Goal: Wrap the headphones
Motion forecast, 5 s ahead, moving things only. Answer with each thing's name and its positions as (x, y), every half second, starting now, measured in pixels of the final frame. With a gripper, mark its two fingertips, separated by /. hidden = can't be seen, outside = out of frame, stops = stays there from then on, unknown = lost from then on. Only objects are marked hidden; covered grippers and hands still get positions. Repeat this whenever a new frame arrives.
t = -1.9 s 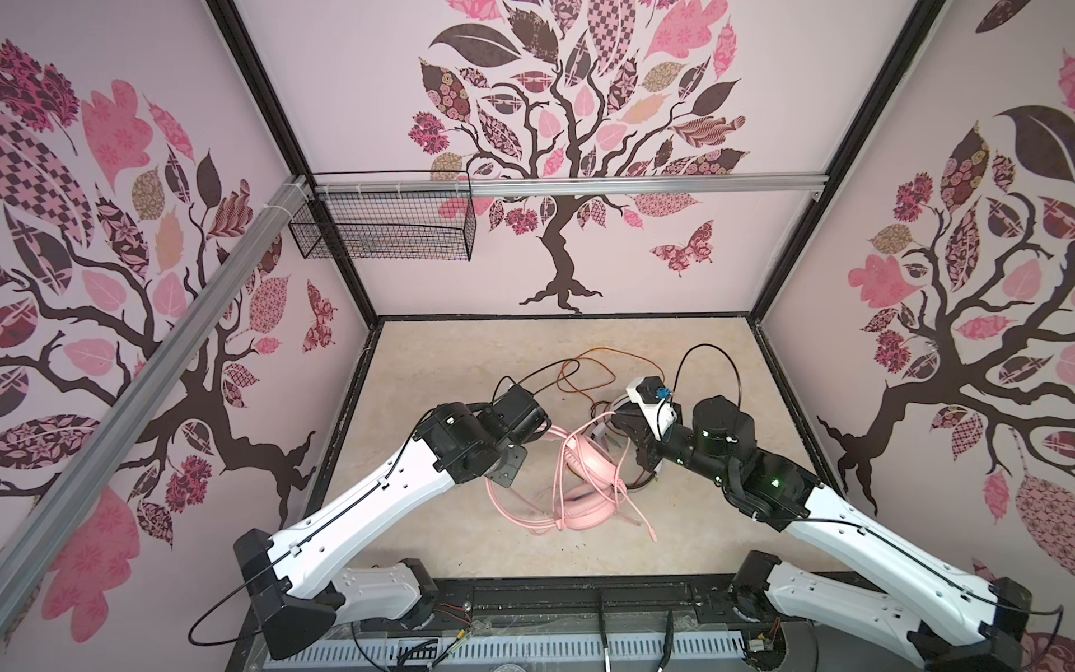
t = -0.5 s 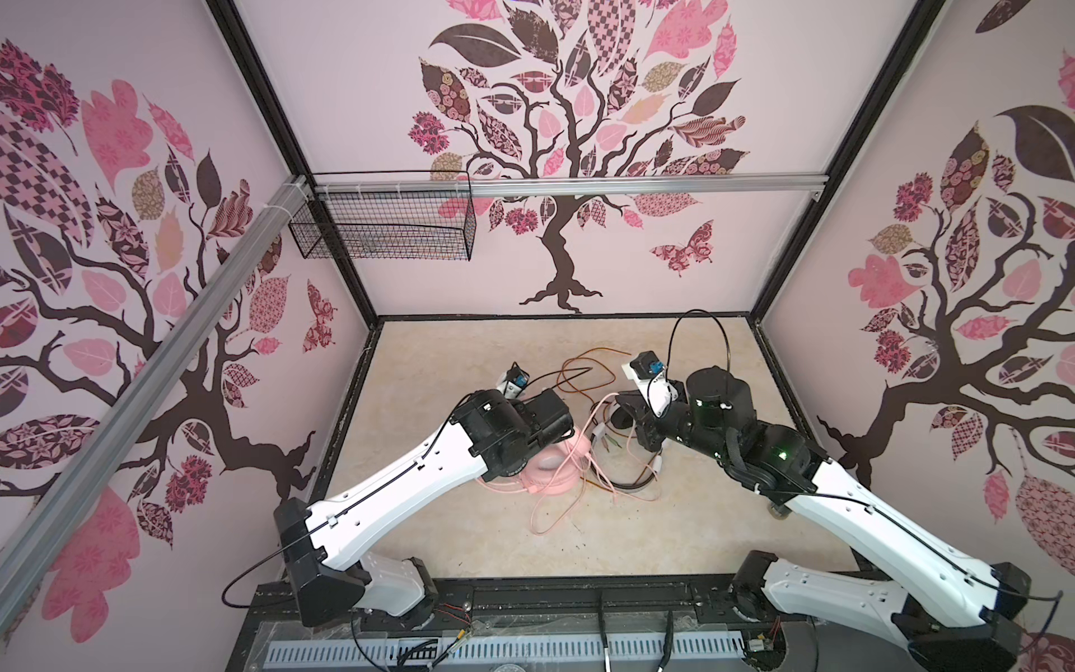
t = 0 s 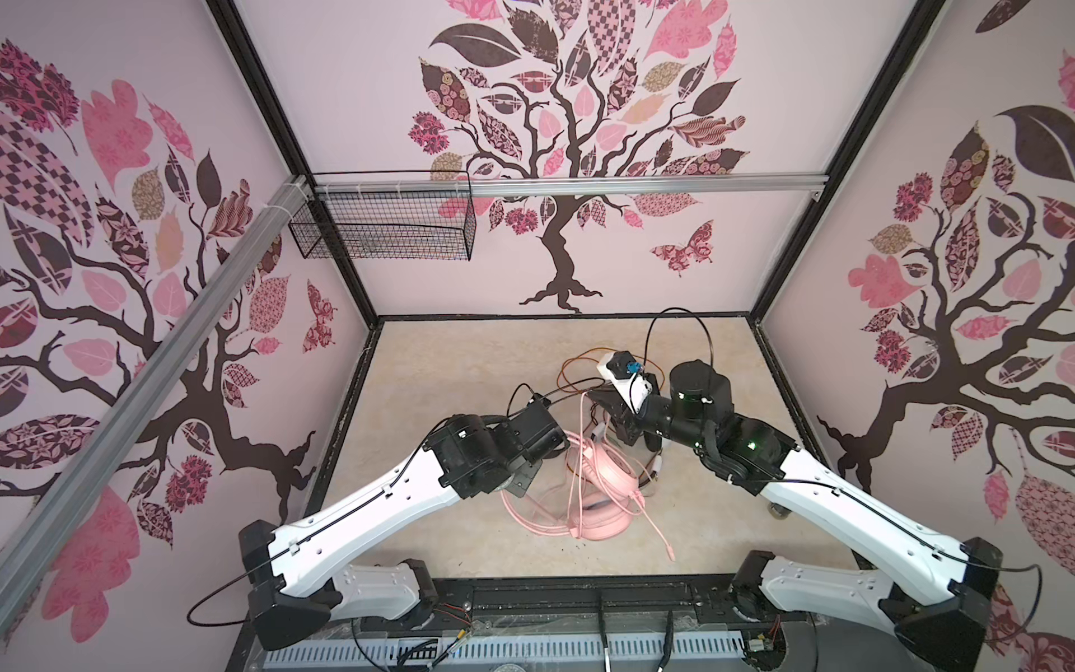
pink wired headphones: (576, 484) (580, 475) (549, 410) (537, 383) (526, 361) (524, 356) (524, 356) (504, 348) (480, 339) (462, 333) (454, 334)
robot's left gripper: (513, 458)/(514, 459) (513, 457)/(514, 458) (478, 411)/(480, 411) (466, 402)/(468, 402) (451, 382)/(453, 382) (451, 382)/(453, 382) (451, 382)/(453, 382) (450, 381)/(452, 381) (418, 366)/(420, 366) (383, 360)/(385, 359) (399, 359)/(400, 358)
robot's right gripper: (590, 392)/(591, 390) (593, 393)/(594, 392) (597, 422)/(616, 404) (606, 432)/(626, 419) (579, 438)/(592, 435) (524, 422)/(534, 418) (491, 433)/(498, 426) (499, 440)/(500, 440) (564, 473)/(565, 472) (596, 482)/(597, 481) (593, 505)/(594, 504)

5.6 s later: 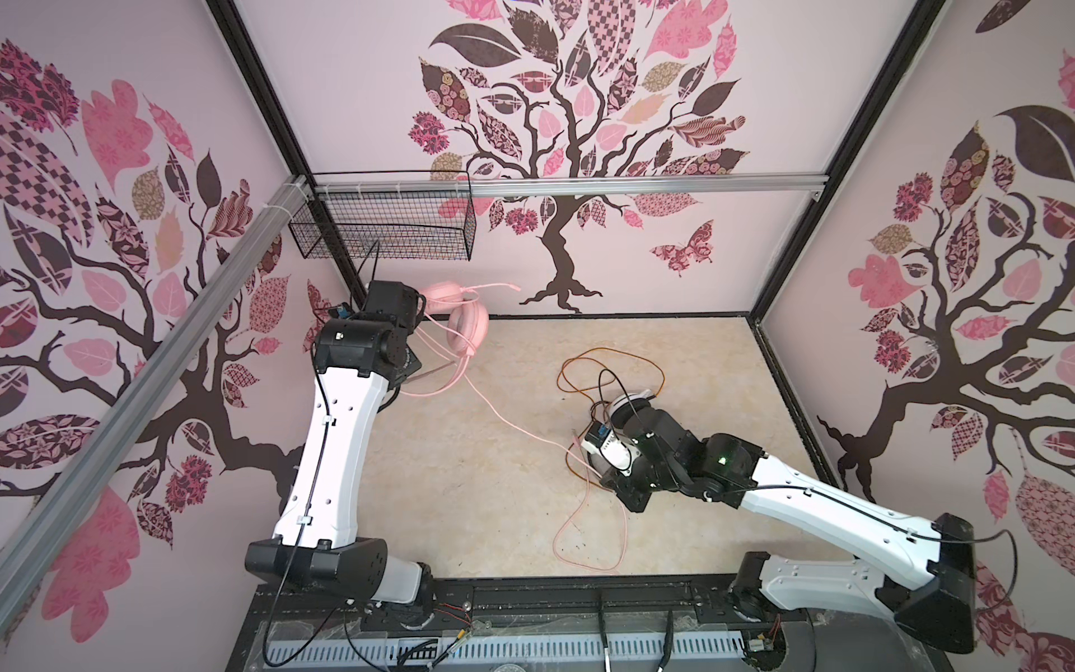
pink wired headphones: (443, 336) (479, 375) (514, 414) (536, 440) (555, 463) (545, 443) (526, 414) (508, 384) (507, 374) (515, 390) (525, 412)
robot's left gripper: (377, 375)/(378, 374) (376, 397)/(378, 396) (443, 393)/(445, 394) (486, 435)/(487, 436) (494, 447)/(495, 447) (444, 407)/(445, 407) (429, 392)/(431, 392) (430, 392)/(431, 392) (436, 389)/(438, 389) (417, 394)/(419, 393) (430, 406)/(432, 406)
robot's right gripper: (602, 483)/(602, 482) (612, 434)/(613, 432) (602, 378)/(603, 377) (588, 361)/(589, 360) (579, 367)/(580, 366) (582, 429)/(603, 407) (584, 460)/(601, 441) (549, 448)/(563, 433) (550, 471)/(551, 470) (577, 489)/(578, 487) (584, 461)/(585, 459)

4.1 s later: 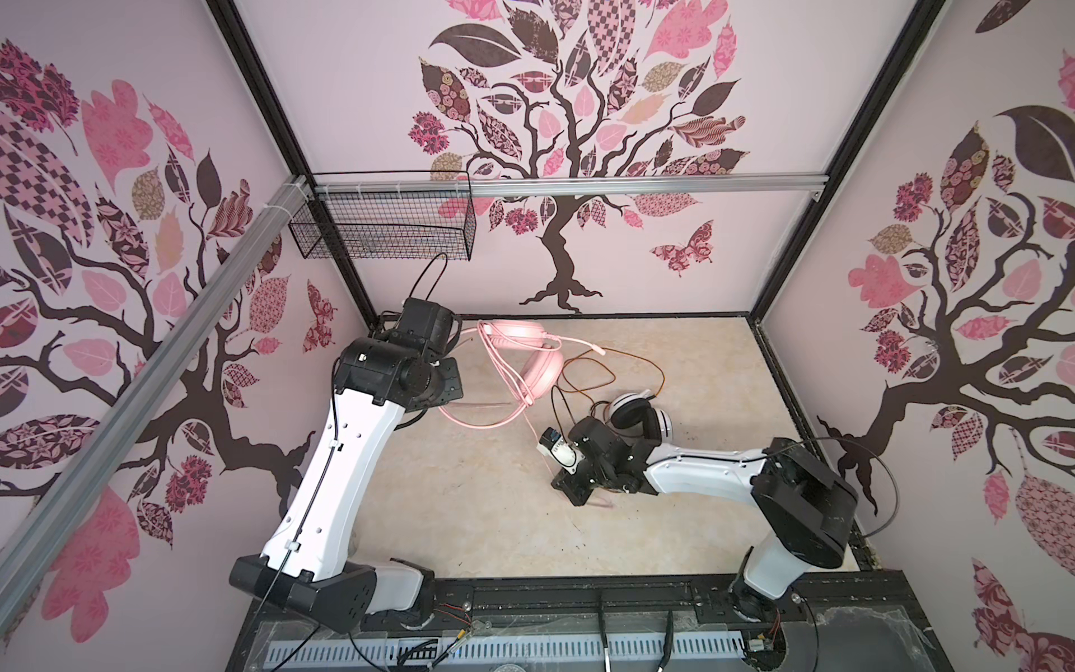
pink wired headphones: (507, 373) (517, 395) (526, 416) (538, 436) (554, 449) (571, 463) (571, 463) (567, 460) (563, 458) (560, 453) (559, 443)
robot's left gripper: (436, 389)/(438, 388) (416, 399)/(417, 398) (436, 406)/(437, 406) (480, 416)/(482, 416) (511, 436)/(512, 437) (516, 443)/(518, 444) (520, 444)/(521, 445) (516, 452)/(517, 452) (493, 449)/(495, 450) (486, 446)/(488, 446) (484, 439)/(486, 439)
robot's right gripper: (554, 484)/(555, 483) (579, 490)/(580, 489) (586, 454)/(587, 452) (600, 421)/(601, 419) (587, 414)/(588, 412) (579, 422)/(580, 420) (583, 412)/(592, 395) (593, 405)/(612, 383) (643, 434)/(659, 423) (629, 478)/(639, 470) (640, 485)/(649, 475)

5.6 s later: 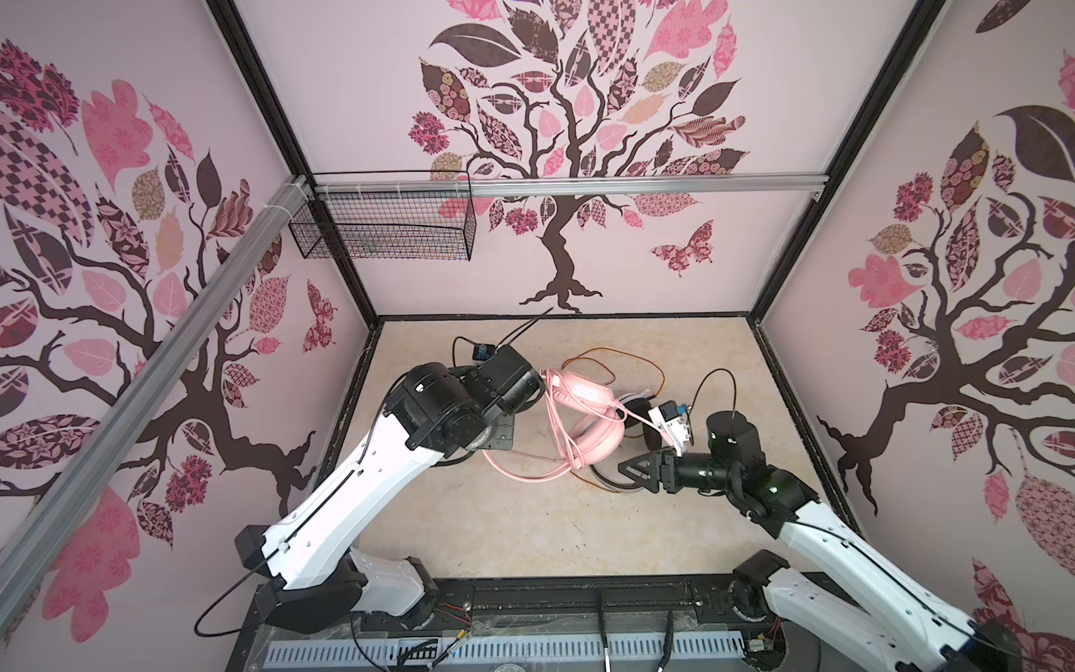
pink wired headphones: (561, 425) (571, 391) (574, 389) (574, 392) (571, 394) (569, 395) (568, 395) (567, 395) (565, 394) (548, 379) (530, 376)
robot's left gripper: (484, 424)/(486, 424) (486, 386)/(488, 386) (492, 393)/(493, 393) (491, 396)/(493, 396) (491, 398)/(493, 398) (486, 400)/(488, 400) (486, 400)/(488, 400) (485, 400)/(487, 400) (482, 400)/(484, 400) (471, 391)/(473, 391) (457, 376)/(459, 376)
robot's right gripper: (619, 467)/(630, 463) (579, 466)/(587, 449) (556, 448)/(566, 429) (561, 445)/(574, 429) (543, 460)/(551, 445) (540, 457)/(543, 448) (536, 458)/(542, 446) (539, 455)/(541, 452) (542, 464)/(543, 461) (548, 486)/(549, 482) (577, 483)/(580, 478)

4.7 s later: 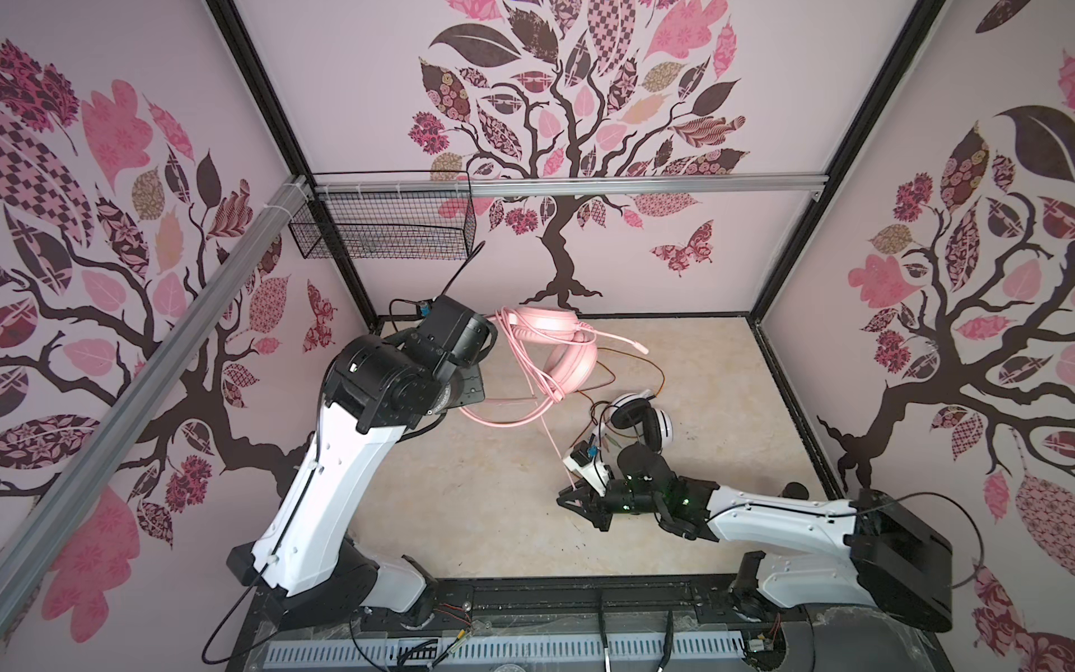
pink wired headphones: (534, 365) (527, 383) (539, 444) (564, 494) (587, 535) (595, 560) (593, 577) (595, 575) (596, 546) (582, 511) (569, 464)
robot's left gripper: (455, 380)/(457, 380) (458, 388)/(460, 388) (475, 434)/(476, 434) (506, 471)/(507, 471) (522, 503)/(524, 504) (533, 525)/(534, 526) (530, 537)/(531, 538) (530, 536)/(532, 537) (530, 521)/(532, 522) (522, 506)/(523, 507) (504, 459)/(506, 460)
robot's right gripper: (559, 501)/(561, 495) (587, 468)/(591, 462) (596, 455)/(599, 448) (594, 464)/(596, 457) (608, 481)/(609, 470) (611, 497)/(611, 483) (615, 494)/(618, 467) (629, 468)/(640, 443) (635, 466)/(652, 449) (640, 450)/(658, 437) (649, 435)/(668, 431)

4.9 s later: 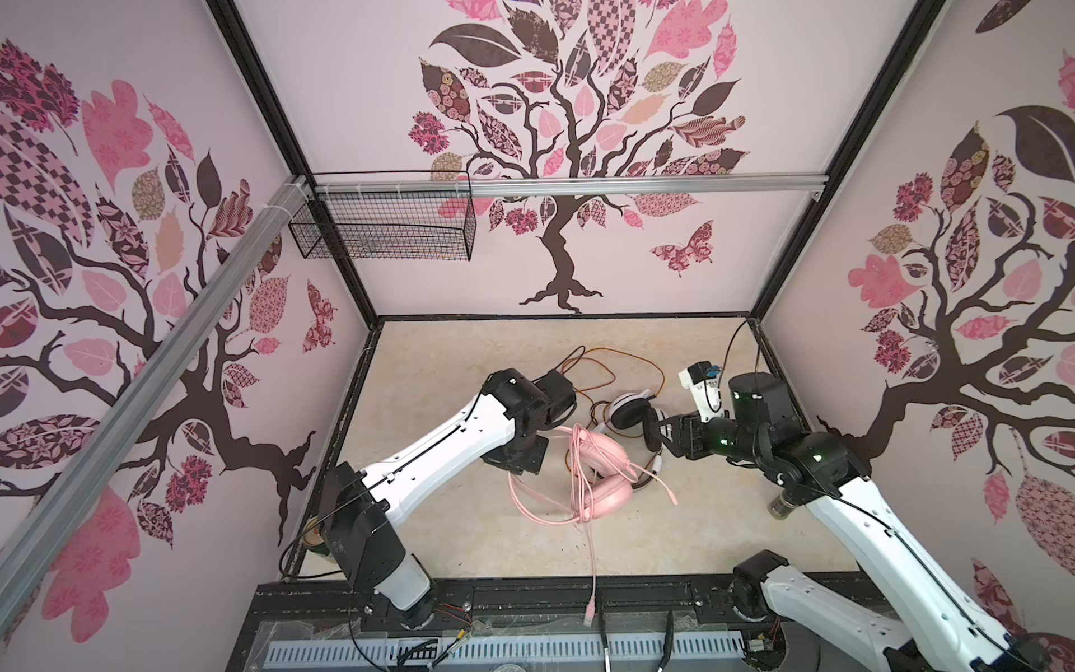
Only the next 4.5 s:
pink wired headphones: (576, 475) (543, 419) (538, 411) (535, 406) (536, 403) (537, 403) (538, 403) (541, 392) (545, 373) (531, 373)
robot's left gripper: (511, 466)/(513, 467) (479, 420)/(481, 420) (483, 415)/(485, 415) (481, 411)/(483, 411) (481, 409)/(482, 409) (482, 410)/(483, 410) (481, 411)/(483, 411) (482, 397)/(483, 397) (489, 387)/(490, 387) (478, 385)/(480, 385)
robot's right gripper: (650, 429)/(670, 423) (637, 459)/(653, 457) (588, 494)/(607, 487) (559, 480)/(578, 478) (561, 483)/(577, 481) (567, 484)/(577, 483) (574, 487)/(580, 485) (601, 513)/(607, 510) stops

